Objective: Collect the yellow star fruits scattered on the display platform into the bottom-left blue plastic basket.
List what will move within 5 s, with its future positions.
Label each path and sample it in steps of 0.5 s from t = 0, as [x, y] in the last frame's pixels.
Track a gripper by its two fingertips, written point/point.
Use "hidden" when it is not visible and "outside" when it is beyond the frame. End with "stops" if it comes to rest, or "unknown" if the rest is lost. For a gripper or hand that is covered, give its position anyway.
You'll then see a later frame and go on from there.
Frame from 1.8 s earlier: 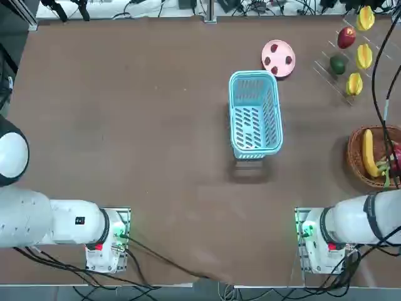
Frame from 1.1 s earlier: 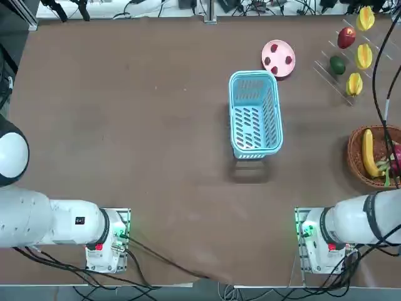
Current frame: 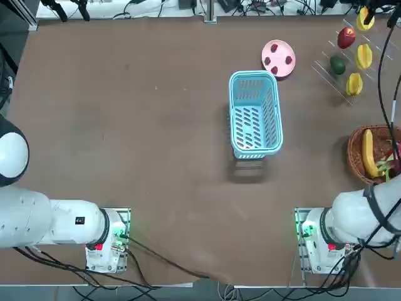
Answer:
yellow star fruit: [365, 18] [365, 18] [365, 18] [365, 18] [365, 18] [365, 18] [365, 18] [365, 18] [365, 18] [365, 19] [355, 17]
right gripper: [366, 24]/[389, 27] [362, 26]/[383, 27] [362, 16]/[383, 17] [362, 11]/[382, 14] [362, 13]/[382, 16] [362, 15]/[380, 18] [360, 15]/[378, 18] [361, 16]/[374, 19] [363, 17]/[372, 19] [364, 18]/[372, 20] [353, 13]/[362, 15]

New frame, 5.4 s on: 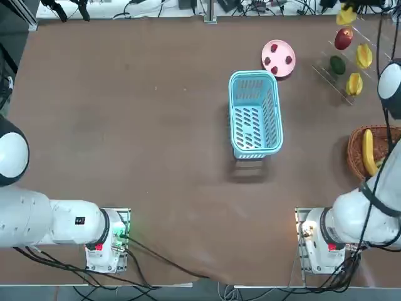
yellow star fruit: [347, 15] [298, 29] [269, 64] [258, 116] [249, 132] [244, 121] stops
right gripper: [345, 9]/[354, 12] [295, 23]/[303, 25] [267, 59]/[274, 62] [257, 95]/[268, 100] [259, 90]/[275, 99] [285, 60]/[303, 70] [314, 43]/[334, 51] [331, 43]/[350, 48] [348, 43]/[367, 45] [356, 43]/[375, 44] [357, 45]/[375, 45]

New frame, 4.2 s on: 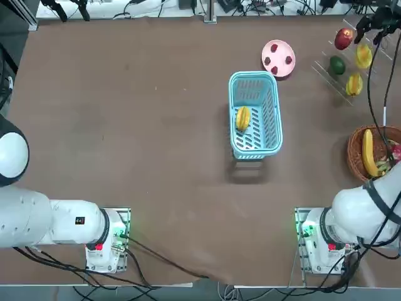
yellow star fruit: [363, 56] [363, 56] [363, 56] [363, 56] [363, 56] [362, 56] [361, 57] [365, 53] [331, 57] [298, 60] [283, 77]
right gripper: [356, 43]/[375, 44] [357, 44]/[375, 45] [357, 45]/[376, 46] [357, 46]/[376, 47] [357, 48]/[374, 48] [359, 50]/[369, 50] [358, 51]/[367, 51] [362, 46]/[371, 45] [330, 49]/[338, 50] [297, 51]/[305, 54] [286, 60]/[297, 65]

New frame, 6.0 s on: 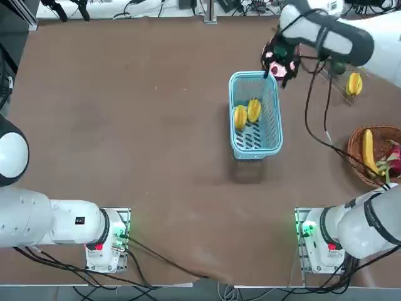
right gripper: [265, 78]/[283, 88] [299, 55]/[318, 64] [336, 49]/[356, 56] [356, 54]/[375, 60] [358, 55]/[377, 61] [358, 59]/[376, 64] [357, 71]/[374, 77] [359, 80]/[377, 86] [360, 81]/[377, 87] [358, 80]/[373, 87] [355, 80]/[369, 87]

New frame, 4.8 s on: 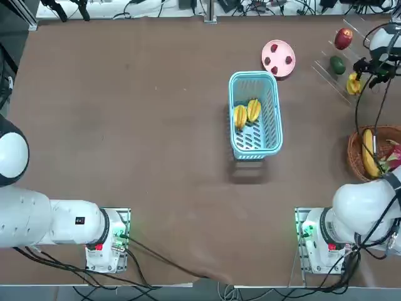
yellow star fruit: [355, 83] [355, 85] [356, 86] [357, 86] [359, 80] [332, 71] [299, 82] [268, 100] [254, 131] [247, 138] [247, 138]
right gripper: [357, 80]/[370, 87] [353, 81]/[368, 87] [355, 81]/[364, 85] [357, 81]/[365, 83] [358, 74]/[366, 75] [330, 62]/[339, 65] [297, 73]/[305, 76] [265, 91]/[273, 95] [270, 78]/[287, 87] [295, 42]/[315, 52] [336, 23]/[360, 27]

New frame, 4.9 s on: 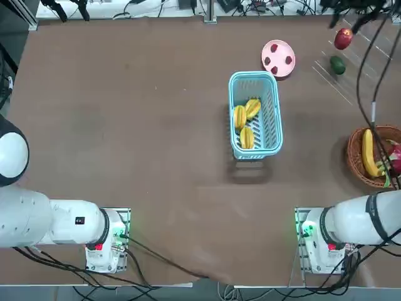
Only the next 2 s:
right gripper: [330, 28]/[353, 33] [353, 8]/[378, 8] [342, 11]/[367, 11] [341, 8]/[366, 6] outside

